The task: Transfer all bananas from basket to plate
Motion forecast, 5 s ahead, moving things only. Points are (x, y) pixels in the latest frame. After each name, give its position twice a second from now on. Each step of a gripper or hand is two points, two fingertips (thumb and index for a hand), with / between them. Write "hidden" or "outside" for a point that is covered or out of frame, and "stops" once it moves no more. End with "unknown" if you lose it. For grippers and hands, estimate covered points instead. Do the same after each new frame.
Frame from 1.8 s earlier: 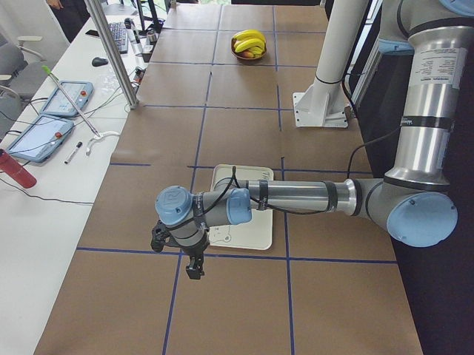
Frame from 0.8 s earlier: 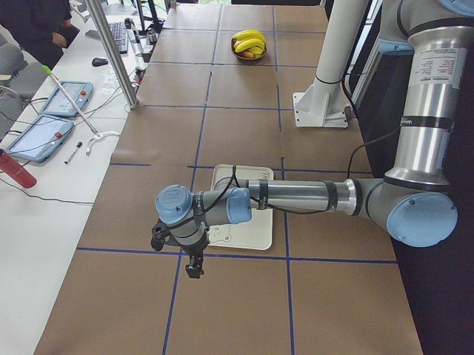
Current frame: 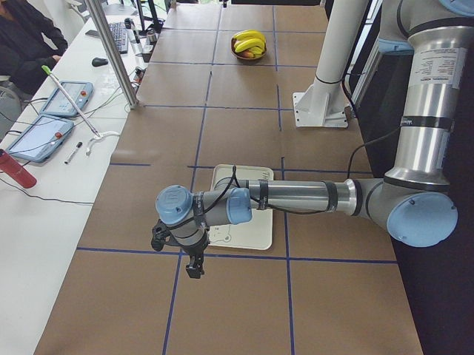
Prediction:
yellow banana: (249, 35) (249, 35) (249, 35) (249, 35) (249, 35) (248, 33) (248, 30) (245, 31) (235, 41) (224, 50) (222, 52)
hand on the left: (58, 58)/(61, 61) (71, 47)/(74, 51) (83, 37)/(88, 41) (85, 33)/(90, 38) (84, 33)/(88, 37) (86, 35)/(91, 39) (89, 38)/(94, 41) stops
hand on the right: outside outside (82, 46)/(86, 50) (81, 46)/(85, 51) (80, 46)/(85, 52) (81, 43)/(86, 48) (83, 39)/(88, 44) (84, 36)/(89, 41) stops
robot's left gripper: (202, 272)/(208, 245) (202, 272)/(208, 245) (202, 272)/(207, 244) (202, 271)/(207, 244) (201, 270)/(207, 242) (200, 267)/(206, 240) (200, 265)/(206, 238) (198, 262)/(204, 235) (190, 230)/(194, 205) (194, 167)/(191, 147) (209, 115)/(200, 98)
robot's right gripper: (226, 7)/(221, 2) (223, 29)/(218, 22) (236, 46)/(231, 36) (247, 50)/(241, 39) (249, 51)/(243, 41) (246, 45)/(243, 40) (243, 36)/(241, 31) (241, 32)/(239, 28) (228, 37)/(228, 35) (216, 43)/(217, 43) (214, 49)/(215, 49)

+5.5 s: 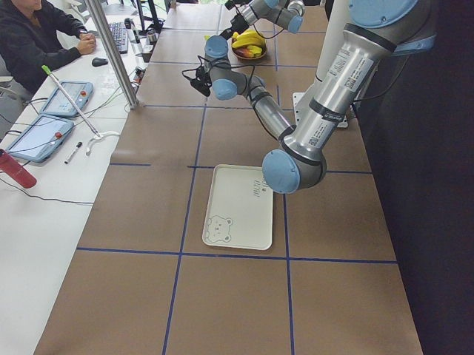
yellow banana: (220, 54) (220, 56) (220, 57) (220, 58) (217, 58) (215, 58) (214, 84) (215, 123) (226, 171) (234, 210) (232, 225)
robot's left gripper: (220, 95)/(204, 83) (226, 79)/(209, 72) (232, 77)/(215, 70) (234, 75)/(218, 68) (230, 75)/(222, 72) (226, 75)/(219, 72) (217, 90)/(210, 86) (218, 134)/(213, 127) (224, 192)/(222, 184) (224, 232)/(223, 224) (224, 244)/(224, 235)
robot's right gripper: (212, 46)/(213, 46) (214, 48)/(216, 48) (215, 48)/(217, 48) (215, 48)/(217, 48) (215, 48)/(217, 48) (218, 47)/(221, 46) (230, 41)/(230, 39) (233, 36)/(234, 32) (235, 35)/(236, 29) (235, 33)/(235, 25) (234, 31)/(234, 23)

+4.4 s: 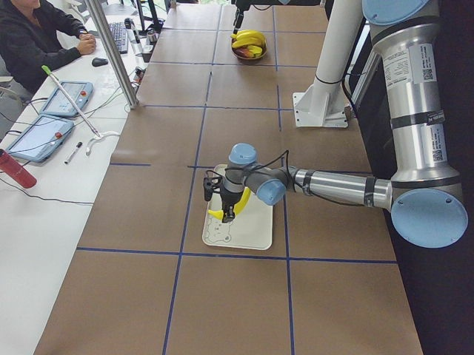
yellow banana: (234, 206) (233, 221) (232, 231) stops
robot's left gripper: (225, 223)/(224, 215) (224, 244)/(224, 235) (223, 241)/(223, 222) (228, 223)/(228, 203) (224, 200)/(223, 181) (223, 195)/(223, 176) stops
robot's right gripper: (235, 33)/(235, 25) (234, 32)/(235, 24) (234, 30)/(234, 22) (236, 26)/(235, 17) (240, 31)/(238, 22) (244, 34)/(241, 27) (245, 35)/(242, 29) (245, 36)/(242, 31) (246, 37)/(243, 32) stops

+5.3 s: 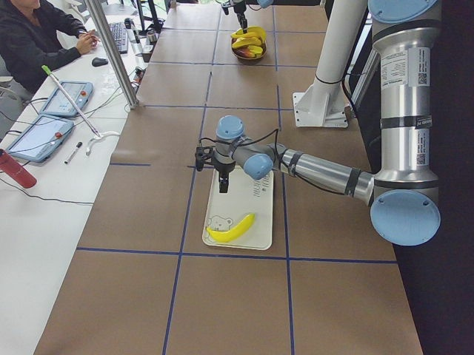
yellow banana: (251, 32) (243, 29) (235, 26) (227, 39) (221, 49) (218, 54) (217, 55) (217, 55) (217, 55) (212, 60) (207, 64)
robot's left gripper: (222, 192)/(222, 172) (221, 188)/(220, 169) (214, 153)/(210, 136) (220, 117)/(210, 102) (226, 88)/(210, 78) (223, 79)/(206, 72) (226, 74)/(209, 67) (231, 71)/(215, 65) (226, 69)/(218, 66) (222, 68)/(214, 66) (216, 78)/(208, 75)
robot's right gripper: (246, 32)/(245, 30) (245, 23)/(244, 20) (225, 22)/(225, 20) (213, 35)/(214, 33) (213, 44)/(214, 42) (212, 47)/(213, 44) (212, 46)/(213, 44) (212, 45)/(213, 43) (212, 46)/(213, 44) (216, 45)/(218, 41) (230, 35)/(230, 33)

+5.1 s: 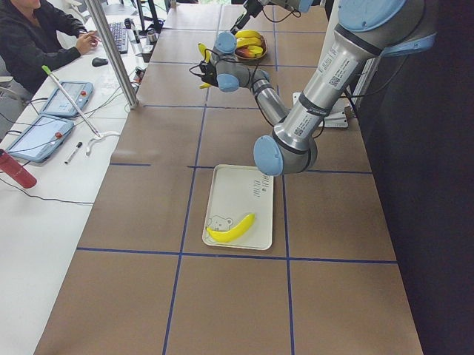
yellow banana: (207, 65) (212, 105) (218, 145) (223, 169) (228, 187) (234, 204) (235, 208) stops
hand on the left: (90, 36)/(97, 38) (89, 36)/(97, 37) (89, 35)/(96, 36) (85, 34)/(95, 36) (81, 32)/(93, 35) (76, 30)/(90, 34) stops
robot's left gripper: (215, 80)/(208, 77) (218, 109)/(212, 104) (222, 153)/(217, 145) (221, 190)/(219, 183) (226, 208)/(225, 201) (227, 218)/(226, 211) (228, 220)/(228, 208) (230, 204)/(230, 188) (227, 186)/(228, 170) (227, 182)/(227, 166) (226, 181)/(227, 165)
robot's right gripper: (231, 34)/(231, 31) (229, 23)/(228, 17) (229, 21)/(228, 13) (232, 23)/(231, 14) (234, 22)/(234, 14) (234, 22)/(234, 14) (234, 22)/(234, 14) (237, 24)/(237, 16) (237, 30)/(237, 22) (237, 34)/(237, 26) (237, 35)/(238, 28)

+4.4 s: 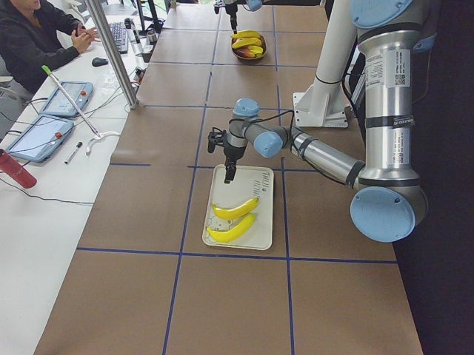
yellow banana: (247, 35) (247, 35) (247, 35) (247, 35) (246, 33) (246, 29) (235, 27) (223, 26) (213, 25) (213, 32) (213, 39)
hand on the left: (76, 30)/(90, 34) (76, 31)/(91, 34) (76, 31)/(91, 35) (81, 34)/(95, 37) (85, 36)/(98, 38) stops
robot's left gripper: (227, 183)/(227, 167) (226, 181)/(227, 165) (226, 181)/(227, 165) (226, 181)/(227, 166) (226, 182)/(227, 166) (226, 182)/(227, 166) (226, 166)/(225, 150) (232, 131)/(227, 115) (233, 105)/(221, 91) (228, 95)/(212, 85) (223, 81)/(205, 74)
robot's right gripper: (237, 33)/(237, 25) (237, 35)/(238, 27) (238, 36)/(238, 29) (238, 37)/(239, 30) (237, 37)/(238, 33) (236, 32)/(237, 29) (230, 21)/(231, 18) (210, 10)/(212, 9) (200, 21)/(202, 19) (201, 30)/(203, 29) (204, 31)/(206, 31)

